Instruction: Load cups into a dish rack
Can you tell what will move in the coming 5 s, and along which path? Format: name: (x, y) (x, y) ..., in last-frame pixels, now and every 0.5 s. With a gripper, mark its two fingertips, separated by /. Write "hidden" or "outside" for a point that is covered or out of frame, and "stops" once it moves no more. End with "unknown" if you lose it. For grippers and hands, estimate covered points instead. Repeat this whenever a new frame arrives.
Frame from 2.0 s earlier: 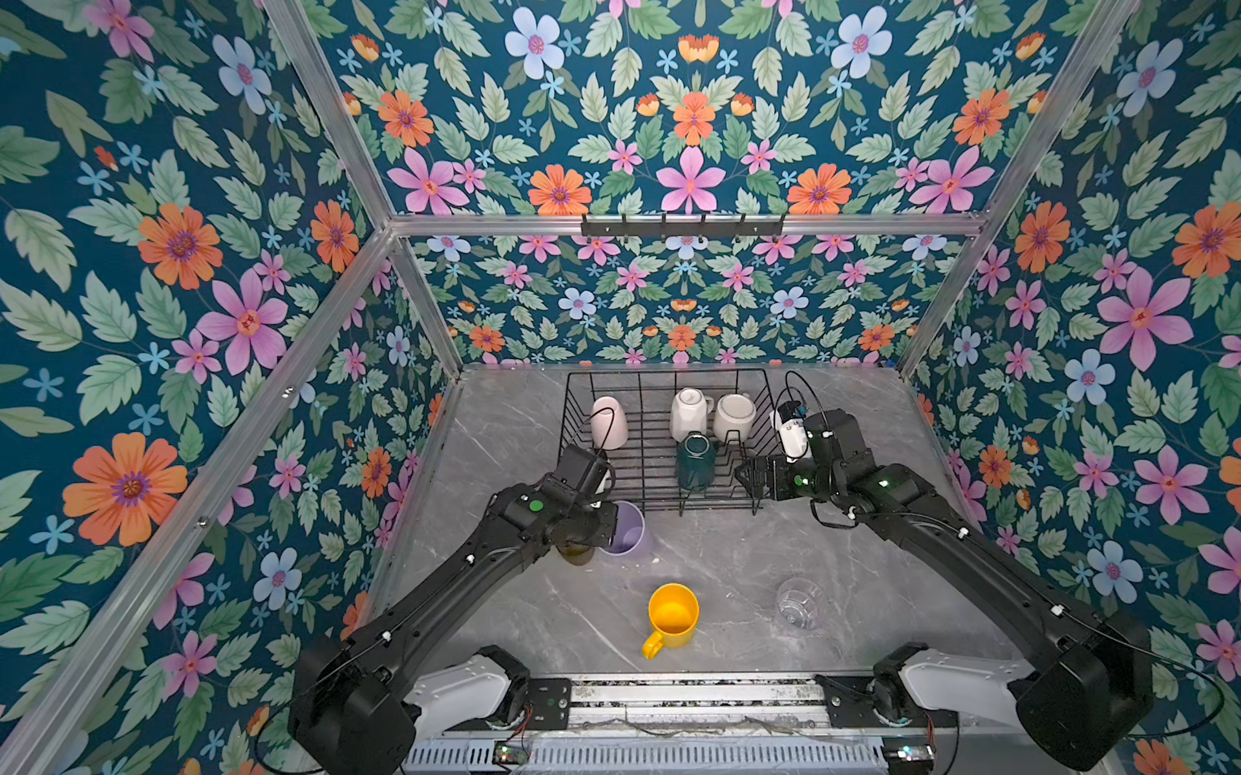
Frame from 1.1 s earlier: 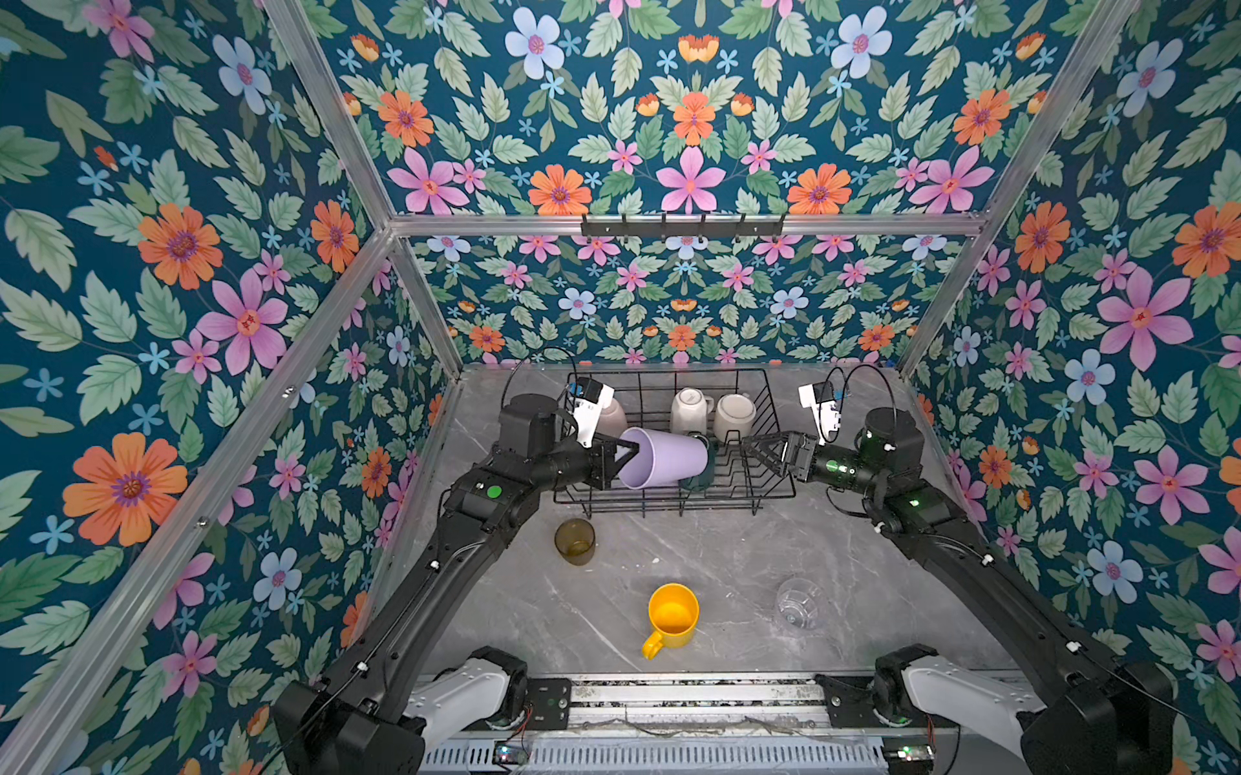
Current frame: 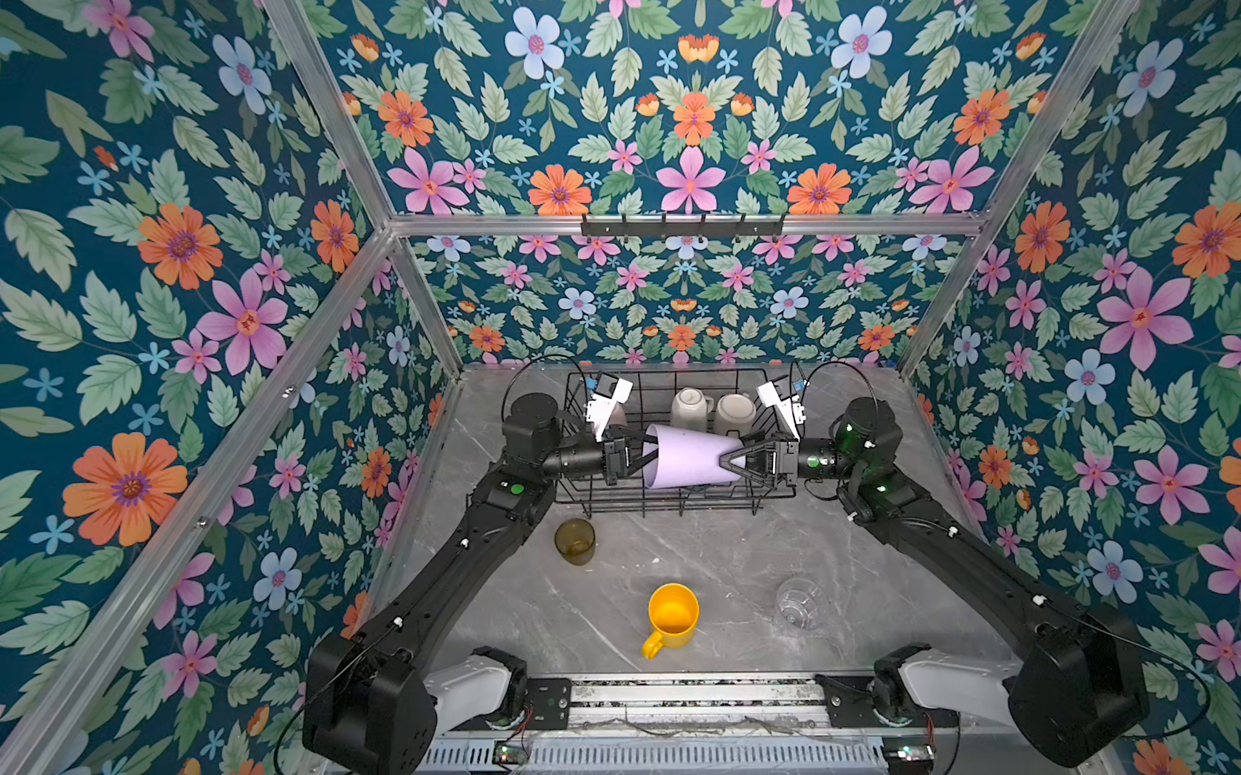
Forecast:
lavender plastic cup: (692, 457) (692, 455) (692, 455) (692, 454) (694, 455) (696, 451) (716, 434) (760, 418) (761, 428) (754, 438) (749, 446)
robot's left gripper: (669, 443)/(670, 444) (670, 442)/(671, 443) (670, 444)/(671, 445) (671, 440)/(671, 441) (671, 444)/(672, 445) (671, 442)/(672, 443) (663, 431)/(676, 444) (620, 419)/(655, 431) (543, 435)/(594, 434) (523, 442)/(576, 439) (518, 443)/(573, 440)
robot's right gripper: (720, 461)/(716, 449) (708, 465)/(702, 453) (704, 464)/(698, 452) (701, 467)/(695, 455) (701, 465)/(696, 457) (702, 463)/(696, 454) (721, 442)/(720, 435) (763, 426)/(779, 421) (765, 435)/(796, 428) (752, 435)/(782, 424) (741, 446)/(769, 435)

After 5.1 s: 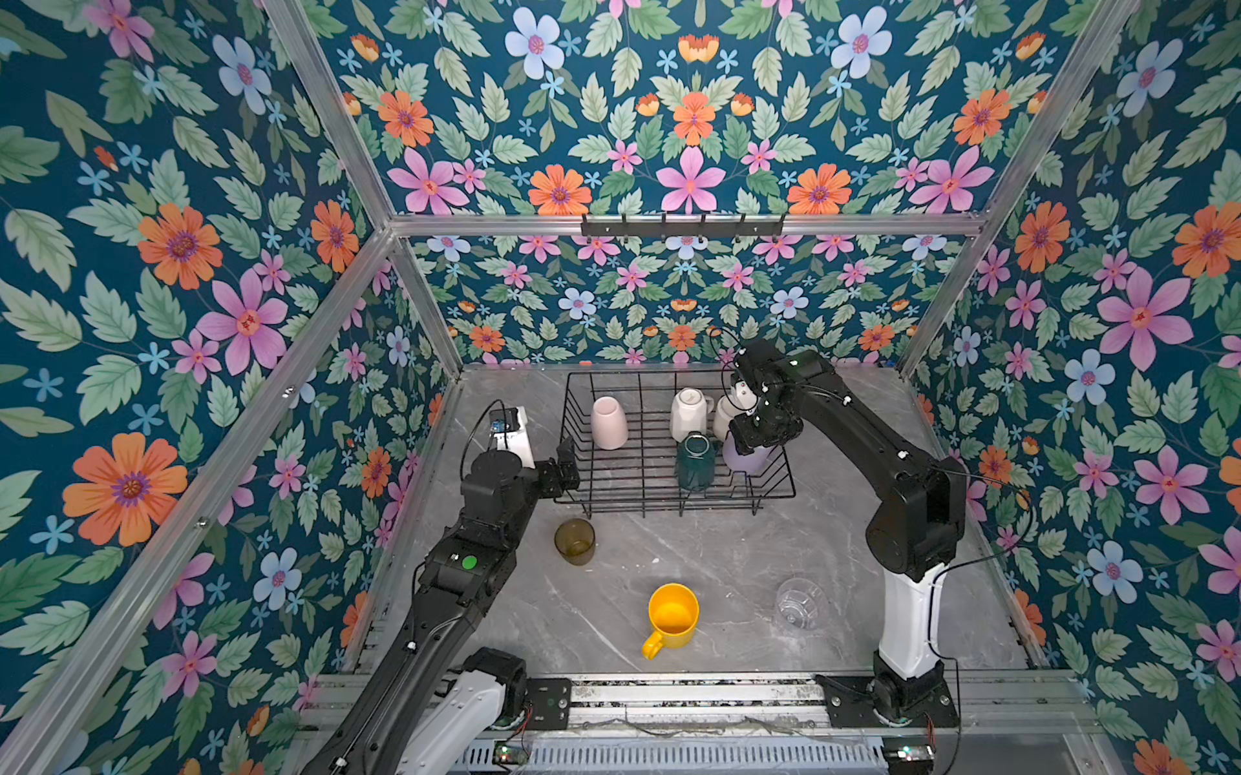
clear glass: (797, 604) (797, 604) (797, 604) (797, 604) (797, 604) (797, 604) (797, 604) (791, 592) (775, 565) (738, 514) (699, 470)
robot's left gripper: (518, 444)/(573, 440) (517, 443)/(572, 439) (513, 443)/(569, 439) (510, 446)/(566, 442) (509, 446)/(565, 441) (512, 445)/(567, 441) (514, 445)/(570, 442) (514, 443)/(570, 441) (515, 445)/(570, 441) (540, 439)/(590, 440) (616, 439)/(643, 470)
robot's right gripper: (739, 448)/(767, 437) (733, 454)/(759, 443) (727, 454)/(761, 441) (741, 445)/(778, 432) (793, 524)/(829, 519) (810, 581)/(837, 579) (817, 608)/(839, 608) (809, 605)/(820, 605) (795, 578)/(797, 578) (755, 520)/(756, 520) (717, 465)/(717, 466)

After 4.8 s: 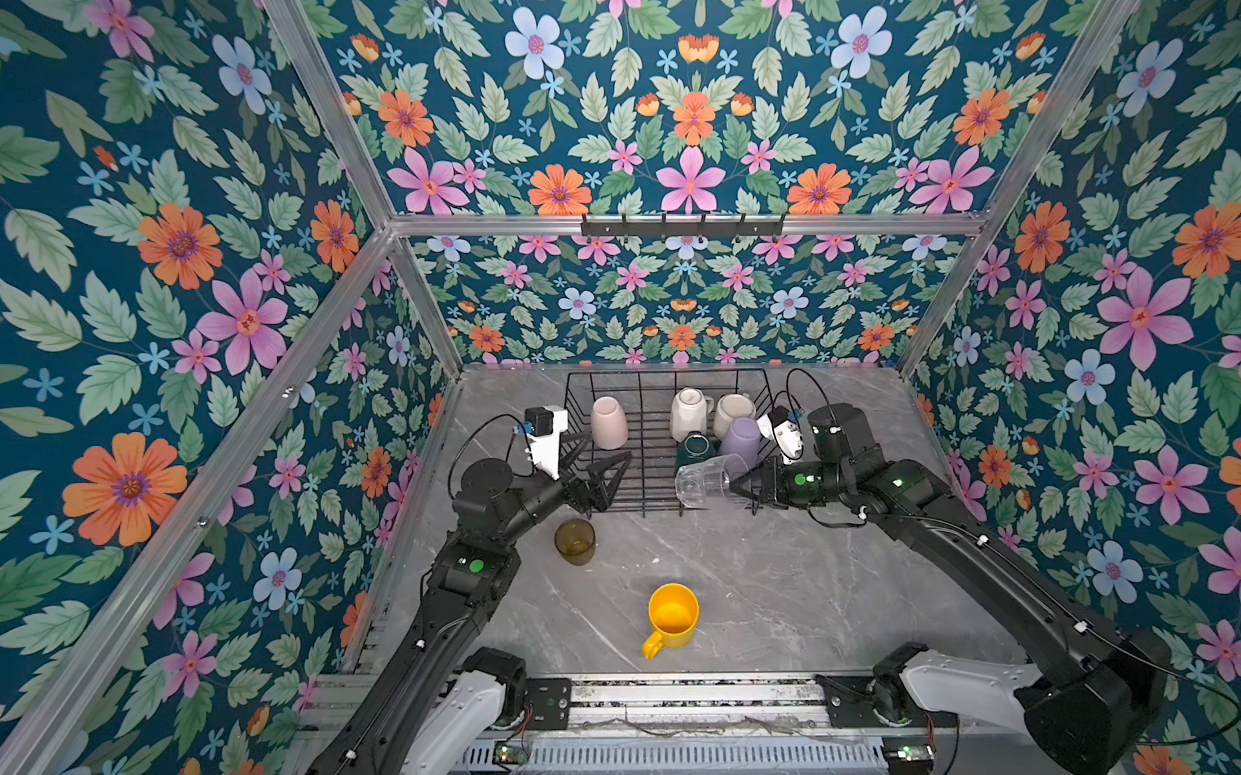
clear glass: (712, 480) (681, 455) (664, 464) (650, 467) (642, 468) (635, 468) (630, 465) (632, 467) (626, 433) (613, 393) (619, 388)
robot's left gripper: (592, 434)/(630, 454) (629, 439)/(647, 478) (632, 439)/(648, 481) (636, 442)/(648, 487) (638, 446)/(647, 490) (640, 451)/(646, 490) (638, 450)/(644, 489) (637, 449)/(644, 488) (625, 420)/(645, 450) (604, 393)/(637, 405) (606, 385)/(641, 390)
robot's right gripper: (730, 487)/(730, 487) (699, 450)/(700, 450) (679, 461)/(680, 461) (664, 464)/(664, 464) (654, 466)/(654, 466) (645, 466)/(646, 466) (642, 465)/(643, 464) (647, 463)/(648, 462) (706, 435)/(713, 434) (750, 436)/(780, 435) (755, 440)/(790, 437)

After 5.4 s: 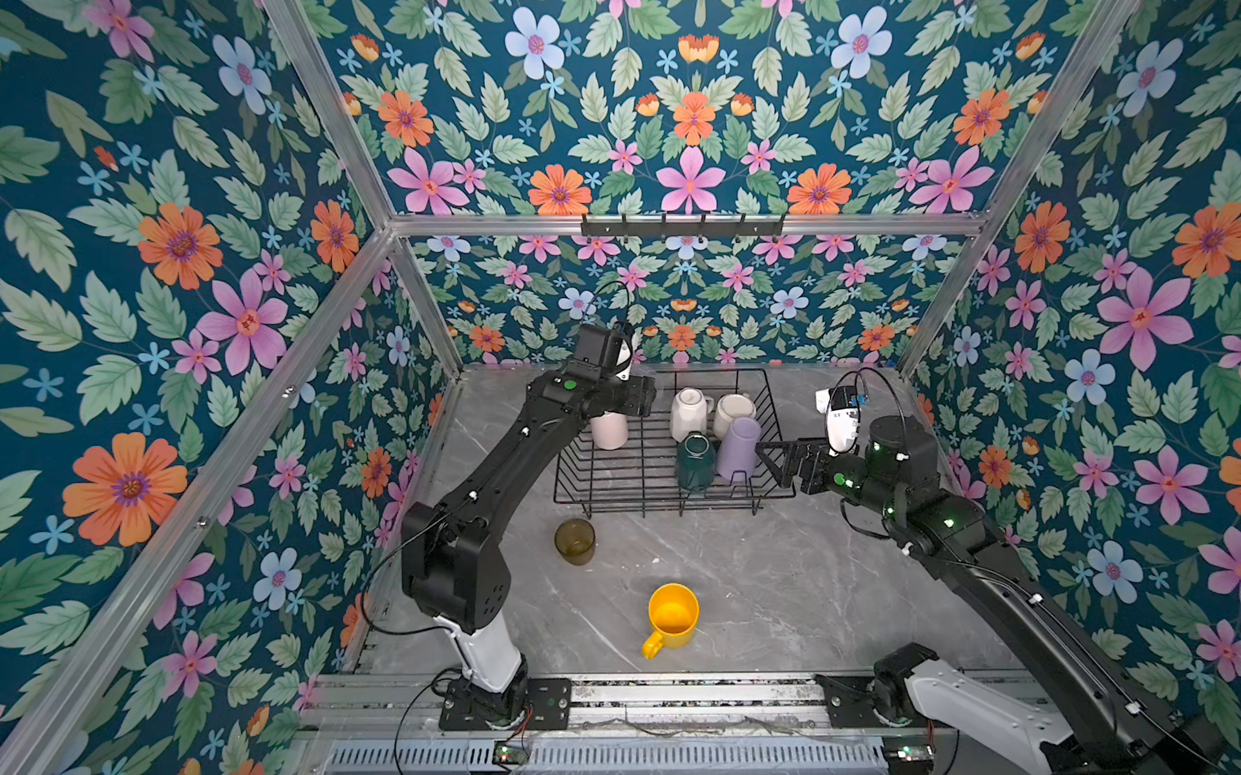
clear glass: (632, 395) (643, 402) (648, 411) stops
robot's left gripper: (619, 387)/(654, 394) (627, 398)/(661, 406) (627, 411)/(659, 420) (629, 421)/(660, 430) (629, 419)/(661, 429) (626, 413)/(666, 424) (609, 389)/(656, 396) (552, 420)/(603, 414) (508, 441)/(560, 425) (496, 448)/(548, 428) (486, 457)/(538, 434)
robot's right gripper: (758, 446)/(794, 441) (760, 453)/(798, 447) (760, 455)/(797, 449) (759, 456)/(796, 450) (759, 456)/(796, 450) (760, 454)/(797, 448) (735, 483)/(766, 472) (700, 560)/(725, 543) (685, 595)/(707, 578) (672, 600)/(684, 590) (681, 592)/(681, 591)

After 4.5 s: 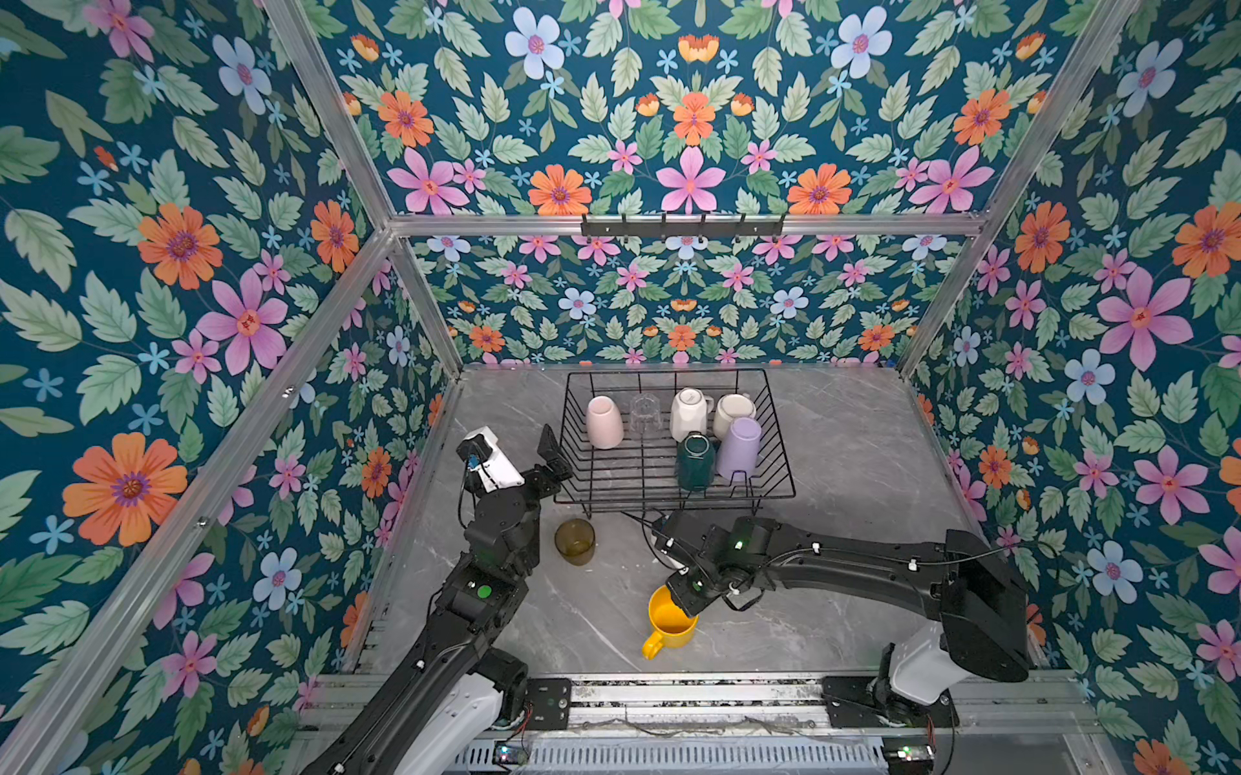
yellow mug: (671, 616) (665, 610) (680, 575) (715, 486) (724, 441) (708, 441) (695, 456) (684, 459) (673, 457) (663, 457) (660, 456)
robot's left gripper: (497, 447)/(549, 428) (487, 456)/(539, 434) (485, 458)/(536, 435) (553, 430)/(603, 435) (651, 427)/(673, 469) (663, 434)/(676, 485) (664, 430)/(676, 481) (669, 434)/(677, 486) stops
robot's right gripper: (672, 601)/(686, 590) (680, 592)/(681, 591) (697, 569)/(699, 568) (738, 483)/(739, 483) (745, 434)/(746, 434) (730, 437)/(730, 437) (715, 456)/(715, 456) (702, 457)/(702, 457) (689, 456)/(689, 456) (679, 455)/(679, 456) (675, 456)/(675, 456)

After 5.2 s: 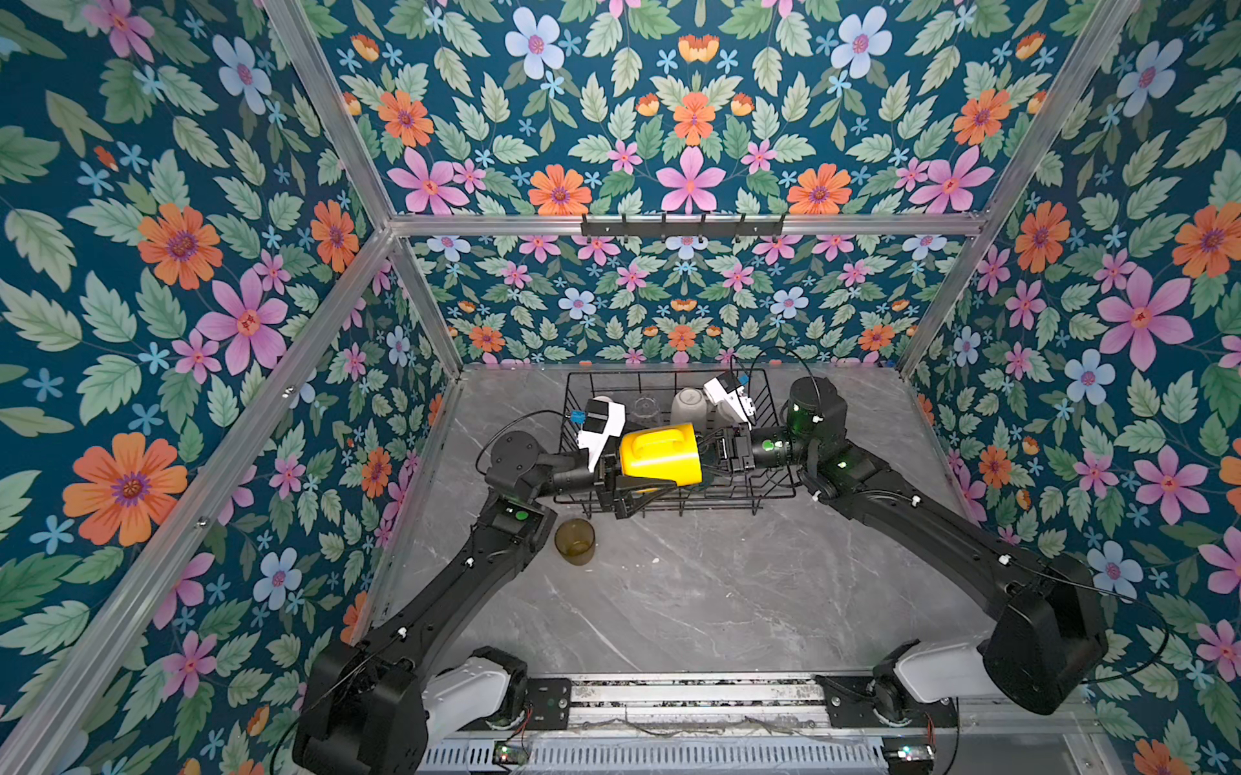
yellow mug: (659, 455) (661, 453) (648, 409) (626, 412) (613, 417) (609, 431) (609, 450) (609, 460) stops
robot's left gripper: (672, 439)/(676, 484) (668, 436)/(677, 479) (638, 403)/(667, 429) (602, 416)/(640, 432) (591, 427)/(629, 441) (591, 441)/(627, 454) (591, 455)/(626, 468) (591, 460)/(625, 473) (591, 458)/(625, 471) (586, 457)/(626, 472) (581, 440)/(624, 455)
robot's right gripper: (675, 456)/(675, 456) (678, 447)/(678, 448) (724, 436)/(738, 439) (751, 440)/(777, 444) stops

